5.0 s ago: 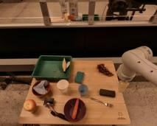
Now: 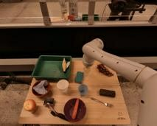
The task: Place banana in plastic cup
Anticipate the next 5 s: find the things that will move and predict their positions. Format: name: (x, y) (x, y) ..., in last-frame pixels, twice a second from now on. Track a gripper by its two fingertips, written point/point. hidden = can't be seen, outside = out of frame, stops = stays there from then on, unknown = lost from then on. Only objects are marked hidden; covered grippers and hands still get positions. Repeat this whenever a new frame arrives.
robot gripper: (86, 74)/(88, 76) (84, 73)/(86, 75) (82, 73)/(84, 75) (80, 72)/(82, 74) (78, 71)/(80, 73) (76, 71)/(78, 73) (74, 70)/(76, 72) (72, 69)/(74, 72) (70, 69)/(72, 71) (68, 68)/(70, 71) (68, 68)/(69, 70)

